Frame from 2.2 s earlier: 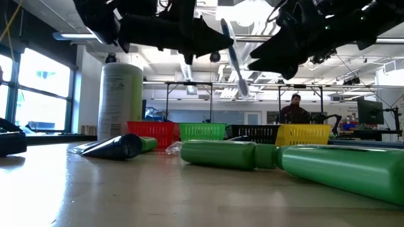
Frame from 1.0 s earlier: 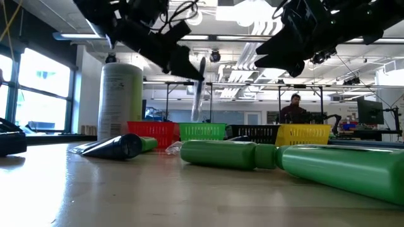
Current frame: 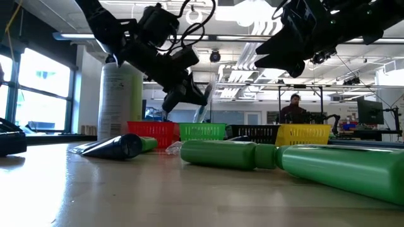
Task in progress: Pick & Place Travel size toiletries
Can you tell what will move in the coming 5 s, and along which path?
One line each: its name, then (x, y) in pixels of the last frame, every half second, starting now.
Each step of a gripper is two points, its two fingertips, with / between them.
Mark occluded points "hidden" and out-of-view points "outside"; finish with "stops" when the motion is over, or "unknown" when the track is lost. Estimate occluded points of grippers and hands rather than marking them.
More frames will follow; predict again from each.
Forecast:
plastic-wrapped toothbrush: (203, 110) (205, 111) (207, 114) (208, 119) (210, 127) stops

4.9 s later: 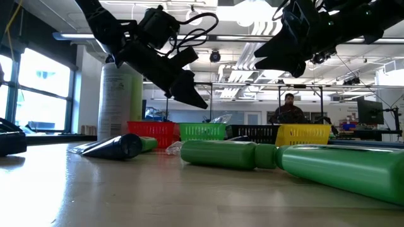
robot's left gripper: (204, 107)/(205, 108) (204, 108)/(205, 108) (214, 88)/(214, 88) (216, 85)/(216, 85) (216, 86)/(216, 85) (216, 86)/(216, 85) (218, 82)/(218, 81) (218, 81)/(219, 80) (216, 84)/(216, 83) (161, 77)/(161, 77) (163, 74)/(163, 73)
robot's right gripper: (254, 55)/(255, 66) (254, 55)/(255, 66) (254, 55)/(255, 66) (256, 53)/(256, 64) (269, 42)/(268, 44) (290, 31)/(290, 31) (302, 22)/(302, 22) (316, 2)/(315, 2) (315, 2)/(315, 2) (317, 9)/(317, 9) (317, 9)/(317, 9)

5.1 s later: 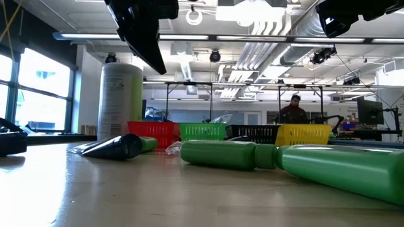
robot's left gripper: (163, 74)/(163, 73) (163, 76)/(163, 73) (163, 77)/(163, 72) (156, 81)/(157, 73) (64, 90)/(69, 89) (13, 117)/(13, 119) (18, 136)/(14, 133) (22, 135)/(25, 136) (22, 135)/(28, 136) (19, 135)/(21, 137) (22, 144)/(25, 148)

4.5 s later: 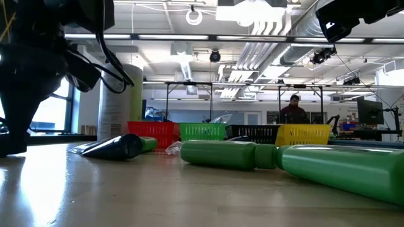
dark toiletry tube: (4, 144) (4, 144) (4, 144) (4, 144) (3, 144) (3, 144) (3, 144) (5, 140) (30, 120) (88, 94) (147, 81)
robot's left gripper: (19, 135)/(21, 137) (22, 144)/(25, 148) (17, 150)/(20, 154) (17, 151)/(19, 154) (18, 151)/(19, 154) (18, 151)/(19, 154) (18, 152)/(19, 153) (21, 151)/(21, 152) (58, 128)/(56, 127) (126, 86)/(129, 83) (173, 77)/(180, 73)

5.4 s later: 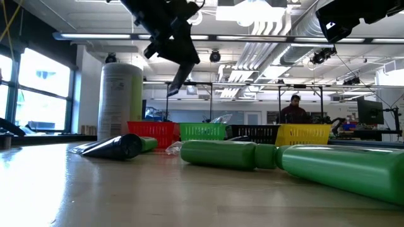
dark toiletry tube: (181, 76) (175, 79) (165, 97) (166, 106) (166, 114) hidden hidden hidden hidden hidden hidden
robot's left gripper: (190, 66)/(196, 63) (179, 70)/(187, 69) (170, 83)/(178, 83) (171, 98)/(179, 100) (171, 101)/(179, 103) (170, 100)/(182, 102) (184, 90)/(195, 91) (197, 94)/(200, 93) (201, 95)/(203, 94) (182, 109)/(184, 108) (135, 117)/(137, 116)

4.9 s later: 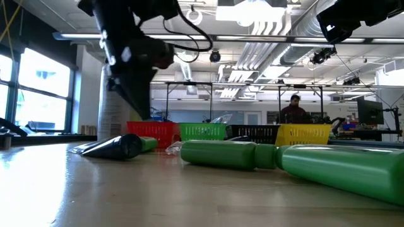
robot's left gripper: (143, 118)/(144, 118) (127, 94)/(128, 93) (117, 82)/(117, 81) (119, 82)/(119, 80) (119, 82)/(119, 80) (119, 84)/(120, 79) (118, 87)/(120, 75) (118, 89)/(143, 77) (122, 109)/(151, 102) (127, 116)/(157, 108) (126, 119)/(157, 111)

